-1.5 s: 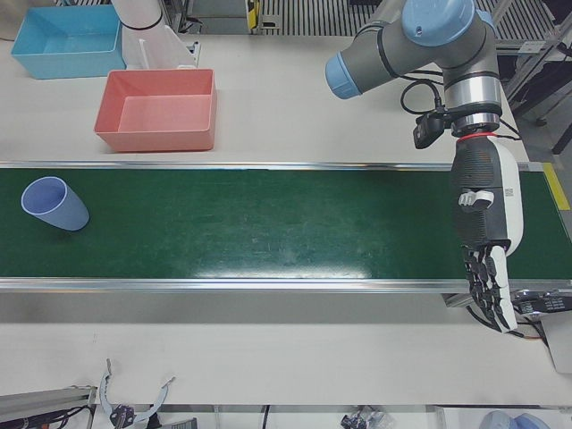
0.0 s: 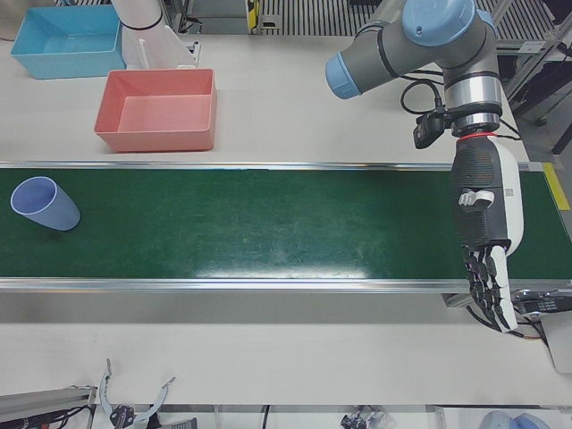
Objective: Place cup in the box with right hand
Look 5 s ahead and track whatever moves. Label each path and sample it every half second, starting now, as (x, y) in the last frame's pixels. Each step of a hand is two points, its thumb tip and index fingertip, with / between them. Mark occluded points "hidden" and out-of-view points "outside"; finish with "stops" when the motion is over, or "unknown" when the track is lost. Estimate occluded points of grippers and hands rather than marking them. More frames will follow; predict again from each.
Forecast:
blue plastic cup: (45, 204) (42, 204) (40, 204) (37, 204) (33, 204) (31, 204) (28, 204) (26, 204) (23, 204) (20, 204) (17, 204)

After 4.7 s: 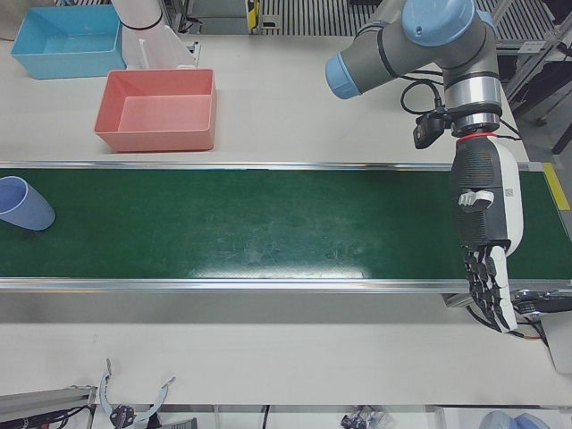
blue plastic cup: (19, 204) (16, 204) (13, 204) (10, 204) (7, 203) (5, 203) stops

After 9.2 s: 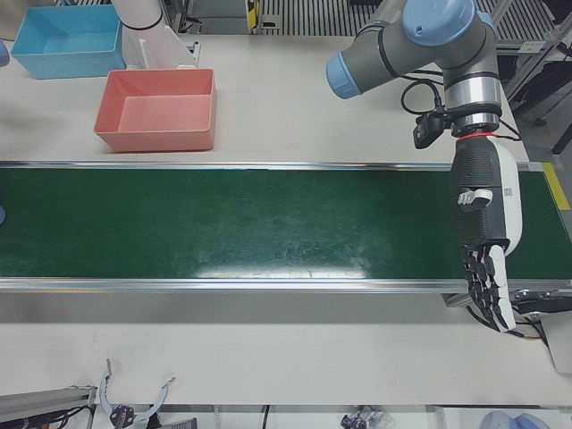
blue plastic cup: (0, 203) hidden hidden hidden hidden hidden hidden hidden (84, 77) (100, 76) (114, 75)
left robot hand: outside outside outside outside outside outside outside outside (73, 69)/(88, 80) (91, 69)/(107, 79) (106, 69)/(123, 79)

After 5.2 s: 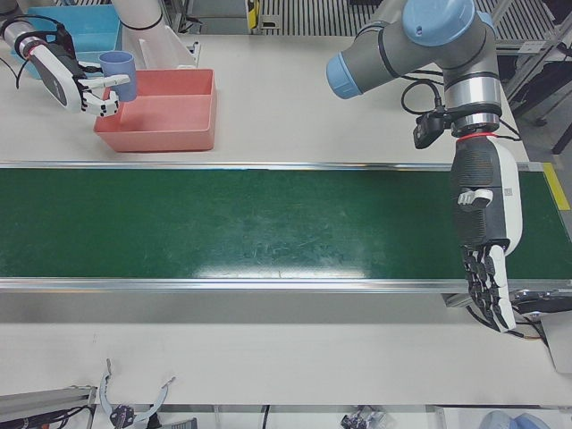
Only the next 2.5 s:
blue plastic cup: (119, 75) (129, 84) (138, 93) (146, 99) stops
left robot hand: (112, 69)/(129, 79) (107, 71)/(117, 80) (103, 73)/(105, 81) (100, 75)/(97, 82) outside outside

